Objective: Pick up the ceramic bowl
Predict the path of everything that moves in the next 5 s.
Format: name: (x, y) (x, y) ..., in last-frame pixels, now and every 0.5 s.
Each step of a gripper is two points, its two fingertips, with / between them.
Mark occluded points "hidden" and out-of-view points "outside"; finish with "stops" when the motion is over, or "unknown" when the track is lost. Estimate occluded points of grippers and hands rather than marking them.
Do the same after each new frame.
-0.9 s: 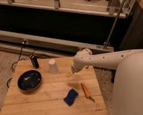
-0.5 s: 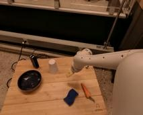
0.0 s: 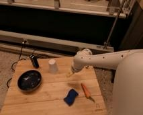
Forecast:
robot's right gripper: (67, 75)/(78, 67) (67, 75)/(78, 67) (67, 75)/(78, 67) (59, 77)/(69, 67) (44, 83)/(54, 69) (31, 85)/(41, 71) (28, 79)/(39, 67) (26, 80)/(36, 68) (30, 76)/(40, 65) (33, 80)/(41, 68) (36, 75)/(39, 70)

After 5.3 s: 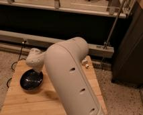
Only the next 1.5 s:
black ceramic bowl: (32, 80) (37, 82) (36, 83) (38, 82)
robot's right gripper: (39, 70)/(40, 69) (42, 74)/(43, 73) (42, 74)/(42, 73) (41, 70)/(41, 69)

